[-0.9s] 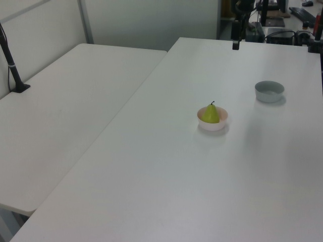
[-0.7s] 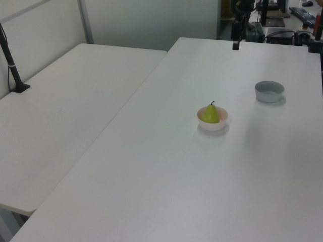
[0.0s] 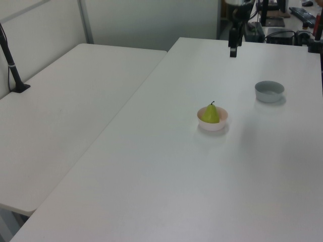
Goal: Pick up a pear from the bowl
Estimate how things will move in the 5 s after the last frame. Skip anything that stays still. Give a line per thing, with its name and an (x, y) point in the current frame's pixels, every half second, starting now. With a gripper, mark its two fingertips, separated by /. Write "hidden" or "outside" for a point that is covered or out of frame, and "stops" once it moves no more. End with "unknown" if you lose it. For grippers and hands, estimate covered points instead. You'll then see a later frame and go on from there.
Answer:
green pear: (211, 115) (211, 115) (211, 115) (211, 115) (211, 115) (211, 115) (210, 110) (211, 91) (216, 73) (216, 68) (212, 82)
gripper: (238, 48)/(233, 58) (227, 70)/(223, 81) (218, 91)/(215, 103) (213, 105)/(211, 117) (212, 111)/(211, 121) (212, 111)/(210, 121) (211, 108)/(210, 118) (214, 86)/(212, 96) (218, 66)/(215, 75) (222, 57)/(219, 65) (215, 78)/(211, 87)

